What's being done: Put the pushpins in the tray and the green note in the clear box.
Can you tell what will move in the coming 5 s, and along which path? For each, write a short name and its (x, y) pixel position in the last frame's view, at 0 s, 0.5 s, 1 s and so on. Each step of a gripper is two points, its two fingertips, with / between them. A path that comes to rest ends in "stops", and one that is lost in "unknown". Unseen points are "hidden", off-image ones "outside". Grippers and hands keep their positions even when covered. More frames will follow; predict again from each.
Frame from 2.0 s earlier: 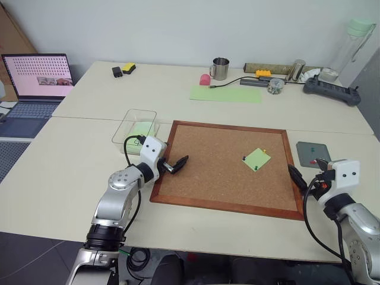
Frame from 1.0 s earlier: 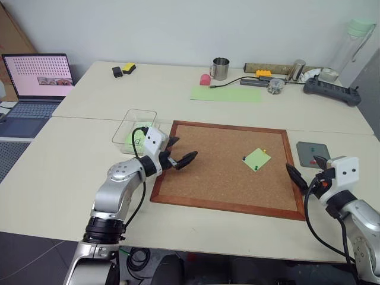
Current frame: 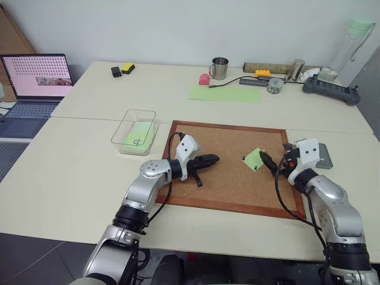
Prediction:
right gripper: (259, 151)/(283, 143) (254, 150)/(274, 144) (255, 149)/(268, 145) (261, 148)/(264, 147) (266, 149)/(268, 147) (285, 149)/(288, 148) (305, 150)/(307, 148) (310, 155)/(312, 153) (308, 145)/(319, 146) (305, 143)/(327, 145) (305, 144)/(326, 146)

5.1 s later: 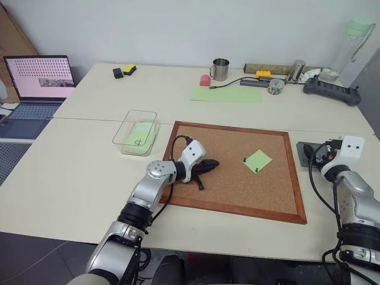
green pushpin: (256, 170) (256, 170) hidden hidden hidden hidden hidden hidden hidden (307, 150) (307, 150)
right gripper: (305, 144)/(326, 146) (255, 166)/(273, 153) (250, 170)/(262, 160) (251, 169)/(255, 165) (253, 165)/(255, 162) (267, 150)/(269, 149) (303, 138)/(306, 137) (305, 144)/(312, 144) (277, 143)/(287, 139) (241, 160)/(249, 154) (237, 157)/(243, 154)

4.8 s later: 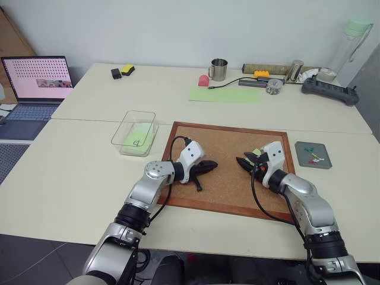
green note: (256, 160) (256, 160) (260, 137) (256, 147) (246, 153) (243, 152) (240, 151) (237, 147) (231, 144) (228, 143) (226, 142)
left gripper: (218, 164)/(217, 163) (217, 165)/(216, 163) (217, 165)/(216, 163) (217, 165)/(214, 162) (233, 154)/(222, 147) (226, 148)/(216, 143) (219, 143)/(210, 140) (225, 142)/(217, 140) (236, 141)/(229, 140) (236, 141)/(230, 140) (233, 141)/(228, 140)
right gripper: (236, 157)/(244, 153) (239, 157)/(240, 155) (243, 134)/(245, 132) (244, 150)/(246, 148) (235, 163)/(236, 160) (236, 149)/(239, 146) (238, 136)/(242, 133) (235, 128)/(237, 125) (229, 124)/(231, 121) (234, 126)/(236, 123) (242, 130)/(243, 127)

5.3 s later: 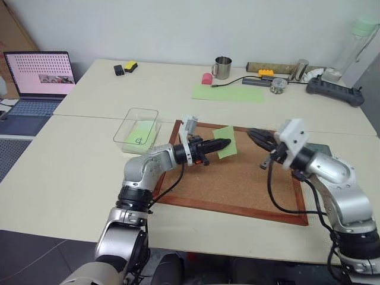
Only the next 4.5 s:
green note: (225, 142) (239, 149) (247, 153) (246, 155) (246, 155) (243, 152) (214, 136) (154, 117) (127, 123) (136, 134)
left gripper: (231, 141)/(227, 140) (245, 149)/(241, 147) (252, 154)/(248, 152) (251, 156)/(247, 154) (251, 156)/(246, 154) (248, 153)/(244, 151) (219, 136)/(215, 135) (159, 116)/(156, 116) (131, 118)/(121, 118) (137, 120)/(114, 119)
right gripper: (246, 132)/(248, 129) (293, 147)/(295, 144) (312, 153)/(314, 151) (314, 155)/(316, 152) (314, 151)/(321, 151) (315, 143)/(329, 143) (284, 137)/(299, 132) (232, 136)/(240, 124) (221, 132)/(229, 118) (221, 131)/(229, 118)

